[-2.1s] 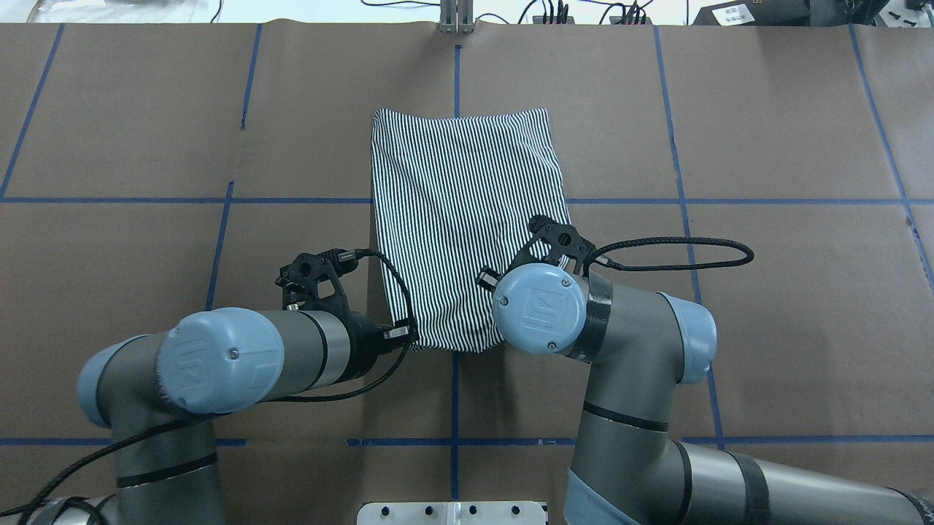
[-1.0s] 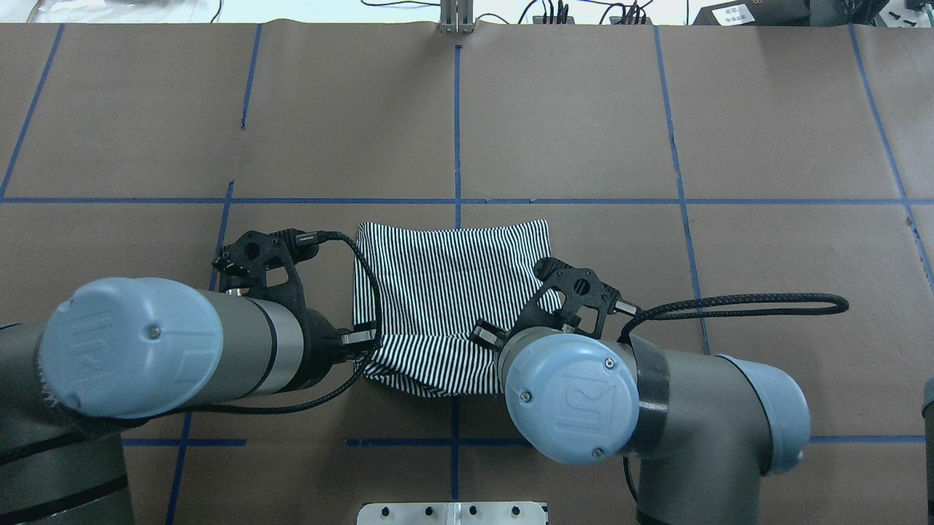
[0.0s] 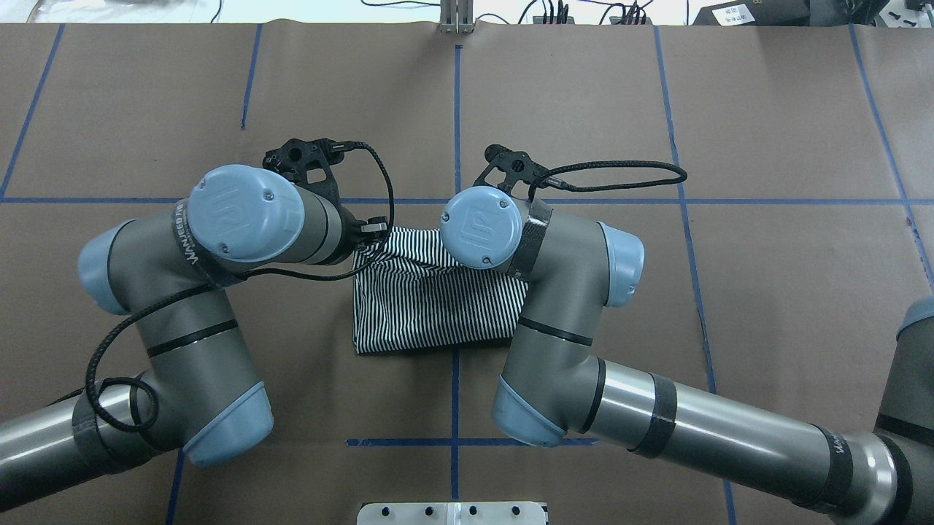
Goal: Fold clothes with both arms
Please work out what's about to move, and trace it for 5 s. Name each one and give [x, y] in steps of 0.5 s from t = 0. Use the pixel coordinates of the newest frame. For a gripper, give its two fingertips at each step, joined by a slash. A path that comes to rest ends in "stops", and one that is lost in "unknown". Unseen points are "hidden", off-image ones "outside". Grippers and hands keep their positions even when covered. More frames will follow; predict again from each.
black and white striped garment: [454, 286] [456, 283] [457, 280] [458, 276] [458, 276] [458, 276] [460, 265] stops
robot's left gripper: [360, 242]/[361, 242] [362, 225]/[365, 224] [335, 207]/[376, 206] [286, 170]/[340, 176] stops
robot's right gripper: [489, 229]/[491, 230] [492, 221]/[495, 223] [464, 204]/[495, 217] [433, 221]/[487, 231] [427, 254]/[480, 253] [438, 248]/[490, 245] [464, 181]/[513, 177] [472, 130]/[523, 127] [471, 178]/[523, 172] [478, 230]/[527, 221] [493, 235]/[522, 228]

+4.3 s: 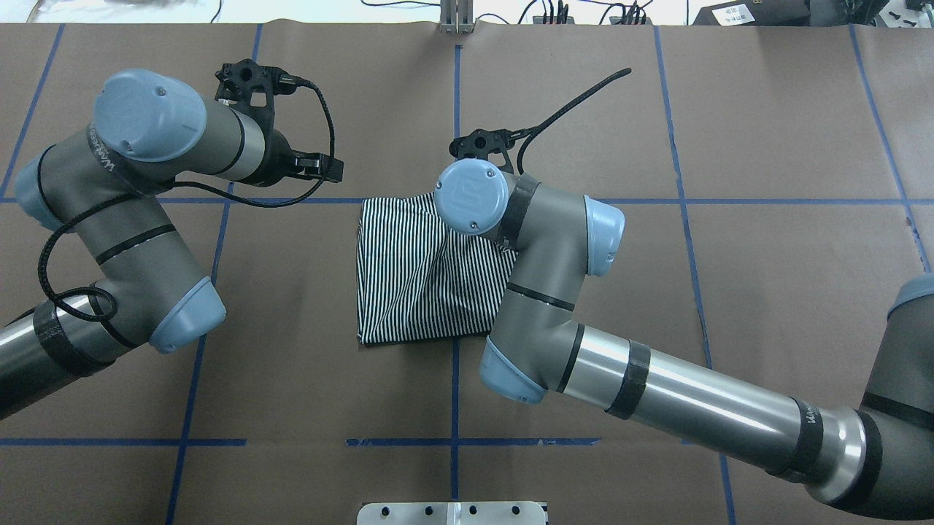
robot's right gripper: [477, 218]/[529, 209] [486, 235]/[523, 226] [502, 233]/[515, 230] [516, 215]/[517, 214] [528, 191]/[530, 190] [490, 186]/[532, 174] [470, 201]/[521, 187] [465, 222]/[502, 215] [469, 219]/[493, 215] [477, 213]/[500, 210] [504, 189]/[532, 184]

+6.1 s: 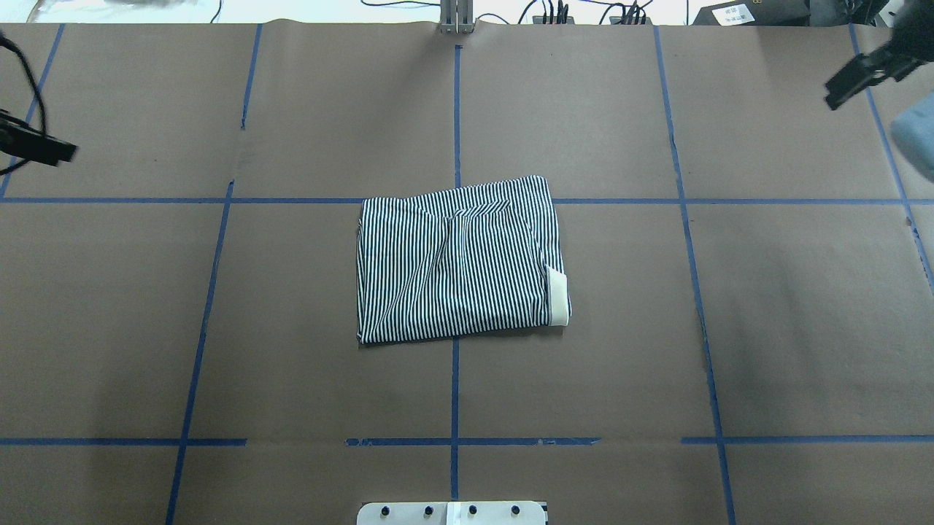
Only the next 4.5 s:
robot's left gripper: [12, 123]/[75, 155] outside outside outside outside outside outside outside outside outside
robot's right gripper: [828, 107]/[888, 82] outside outside outside outside stops

